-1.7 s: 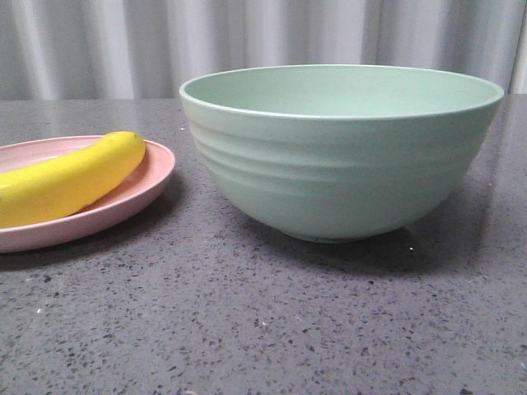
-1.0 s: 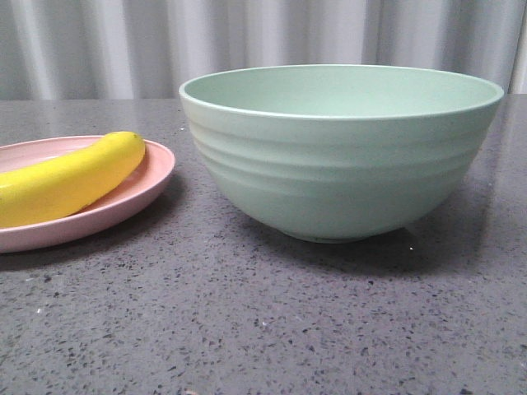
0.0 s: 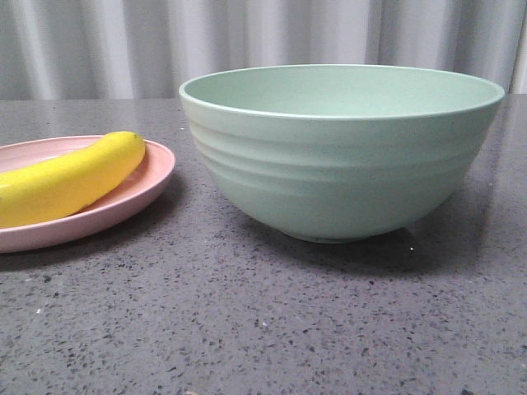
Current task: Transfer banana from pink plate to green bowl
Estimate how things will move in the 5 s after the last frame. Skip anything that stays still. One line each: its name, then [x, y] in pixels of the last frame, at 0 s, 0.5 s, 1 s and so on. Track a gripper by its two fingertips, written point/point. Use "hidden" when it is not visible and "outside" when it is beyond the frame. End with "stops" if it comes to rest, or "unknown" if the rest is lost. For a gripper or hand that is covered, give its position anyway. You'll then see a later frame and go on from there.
yellow banana: [63, 182] [63, 182] [63, 182] [63, 182] [63, 182] [63, 182] [63, 182] [63, 182] [63, 182] [59, 181] [50, 151]
left black gripper: outside outside outside outside outside outside outside outside [22, 166]/[0, 144] [33, 214]/[7, 184] [49, 188]/[22, 163]

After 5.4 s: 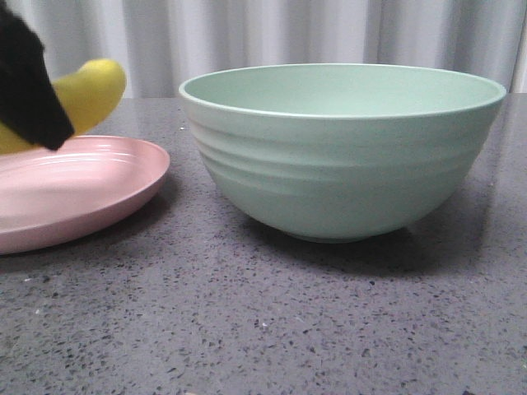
yellow banana: [43, 113] [81, 30] [152, 30] [167, 27] [193, 30] [309, 45] [366, 91] [374, 103] [369, 111] stops
left black gripper: [63, 141]/[35, 122] [138, 43]/[111, 31] [231, 39]/[202, 26] [257, 31]/[227, 21] [258, 33]/[228, 21] outside outside outside outside outside outside
right black gripper: outside outside [394, 22]/[394, 2] [338, 9]/[336, 0] [319, 4]/[313, 0] outside [403, 18]/[352, 3] outside outside outside outside

